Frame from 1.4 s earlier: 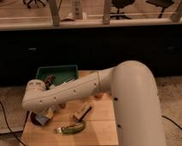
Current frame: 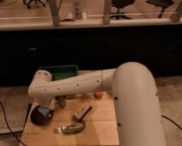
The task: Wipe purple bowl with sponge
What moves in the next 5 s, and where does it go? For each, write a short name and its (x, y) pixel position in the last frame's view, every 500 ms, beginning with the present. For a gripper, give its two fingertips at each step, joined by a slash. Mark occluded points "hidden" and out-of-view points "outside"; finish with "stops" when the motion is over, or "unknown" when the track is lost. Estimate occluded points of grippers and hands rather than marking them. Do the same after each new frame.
blue sponge: (45, 111) (43, 115) (41, 120) (39, 122) (39, 115) (33, 116) (35, 121) (41, 121) (36, 117) (31, 121) (36, 119)
robot's right gripper: (45, 108)/(44, 107) (34, 108)/(33, 108) (33, 118)/(31, 118) (41, 121)/(39, 120) (41, 112)/(39, 111) (30, 114)/(28, 114) (33, 122)/(32, 122) (41, 118)/(40, 118) (35, 114)/(33, 114) (29, 123)/(27, 123) (38, 123)/(37, 124)

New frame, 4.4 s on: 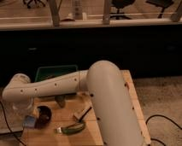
blue sponge: (30, 122) (35, 119) (40, 117) (39, 120) (37, 124) (42, 120) (38, 116) (37, 116) (36, 116) stops
robot's right gripper: (28, 119)/(26, 119) (37, 124)/(35, 124) (39, 116)/(37, 116) (29, 117)/(27, 118) (34, 124)/(32, 124) (41, 119)/(39, 119) (36, 114)/(34, 114) (33, 115)/(31, 115) stops

